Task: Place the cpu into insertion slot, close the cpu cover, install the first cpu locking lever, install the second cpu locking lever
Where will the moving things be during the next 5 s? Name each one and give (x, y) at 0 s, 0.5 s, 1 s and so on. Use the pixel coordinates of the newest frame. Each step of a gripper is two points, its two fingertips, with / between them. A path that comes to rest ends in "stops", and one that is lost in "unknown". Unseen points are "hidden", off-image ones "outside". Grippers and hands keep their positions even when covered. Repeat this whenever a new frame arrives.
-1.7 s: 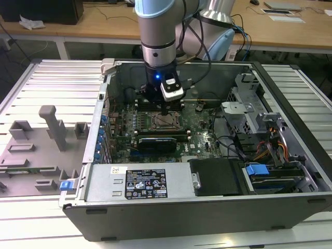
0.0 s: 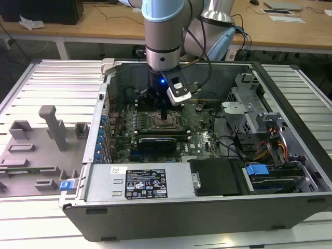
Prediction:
gripper: (165, 118)/(164, 118) (166, 117)/(166, 117) (166, 114)/(166, 114) (167, 113)/(166, 113) (167, 112)/(166, 112) (167, 112)/(166, 112) (167, 112)/(166, 112) (167, 109)/(167, 109) (167, 112)/(167, 112) (168, 119)/(168, 119) (166, 119)/(166, 119)

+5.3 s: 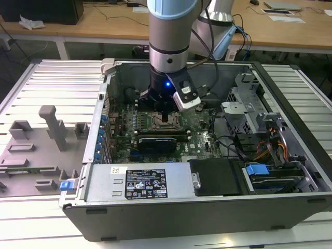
gripper: (165, 120)/(165, 120) (163, 121)/(163, 121) (162, 122)/(161, 122) (161, 122)/(160, 122) (159, 123)/(159, 123) (159, 125)/(159, 125) (157, 126)/(157, 126) (155, 128)/(155, 128) (154, 128)/(154, 128) (153, 128)/(153, 128) (151, 128)/(151, 128)

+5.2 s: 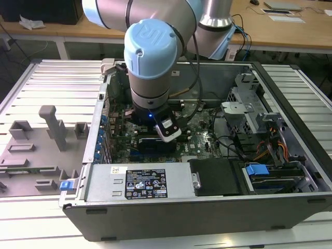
gripper: (151, 128)/(151, 128) (151, 128)/(150, 128) (150, 129)/(150, 129) (150, 130)/(150, 130) (150, 130)/(150, 130) (150, 131)/(150, 131) (150, 130)/(150, 130) (150, 127)/(150, 127) (150, 126)/(150, 126) (150, 124)/(150, 124) (150, 119)/(150, 119)

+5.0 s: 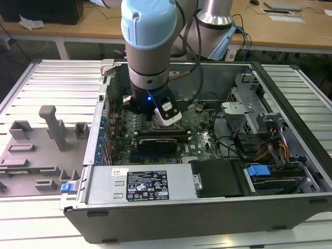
gripper: (150, 119)/(150, 119) (151, 116)/(150, 116) (152, 116)/(152, 116) (157, 117)/(157, 117) (161, 118)/(161, 118) (161, 120)/(161, 120) (159, 123)/(159, 123) (156, 127)/(156, 127) (154, 127)/(154, 127) stops

